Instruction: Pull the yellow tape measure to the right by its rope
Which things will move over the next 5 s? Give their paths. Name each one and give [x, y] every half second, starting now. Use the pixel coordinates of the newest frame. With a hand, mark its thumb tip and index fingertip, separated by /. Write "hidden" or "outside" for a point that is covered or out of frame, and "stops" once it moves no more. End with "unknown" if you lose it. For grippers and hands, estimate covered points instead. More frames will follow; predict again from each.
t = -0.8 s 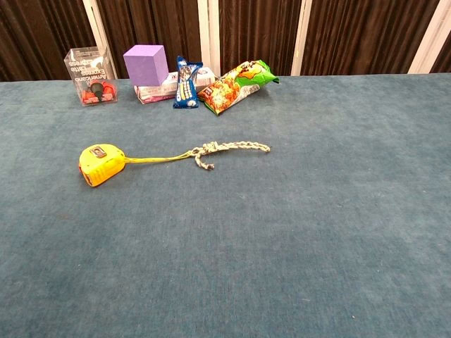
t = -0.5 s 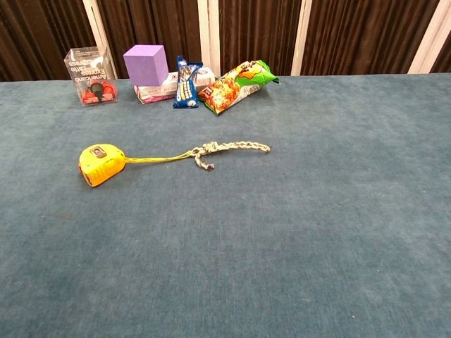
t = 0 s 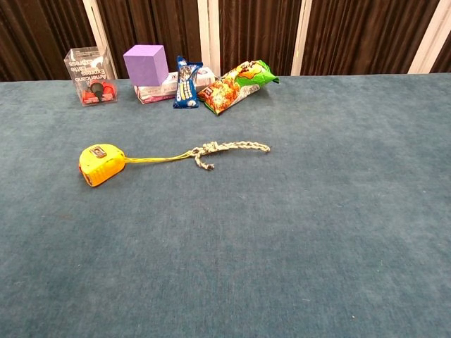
five-fingered robot hand: outside outside [302, 133]/[295, 106] [271, 136]/[270, 120] [258, 145]/[259, 133] [252, 150]/[254, 141] [251, 151]/[254, 144] [250, 151]/[253, 145] [249, 151]/[252, 146] [249, 150]/[253, 145] [258, 133]/[262, 129]

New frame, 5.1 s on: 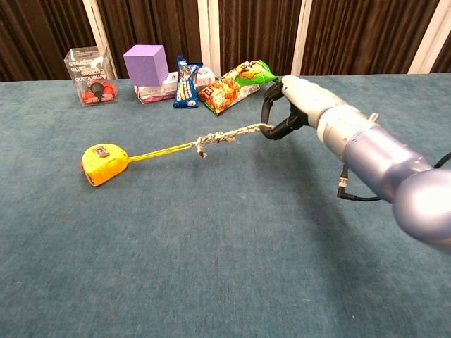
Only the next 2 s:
yellow tape measure: [104, 163] [151, 161] [228, 157] [339, 149] [418, 147]
white knotted rope: [230, 135] [275, 116] [349, 100] hidden hidden
five-fingered robot hand: [261, 128]/[264, 124] [308, 104]/[311, 99] [386, 81]/[389, 75] outside outside

